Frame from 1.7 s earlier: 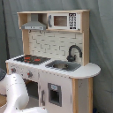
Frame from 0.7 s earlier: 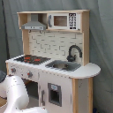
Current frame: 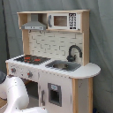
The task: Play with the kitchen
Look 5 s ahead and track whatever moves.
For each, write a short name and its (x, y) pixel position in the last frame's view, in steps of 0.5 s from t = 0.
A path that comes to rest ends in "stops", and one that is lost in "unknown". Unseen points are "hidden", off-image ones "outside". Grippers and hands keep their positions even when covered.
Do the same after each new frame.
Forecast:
white oven door with window: (4, 93) (4, 94) (4, 94) (4, 95) (4, 95) (4, 96) stops

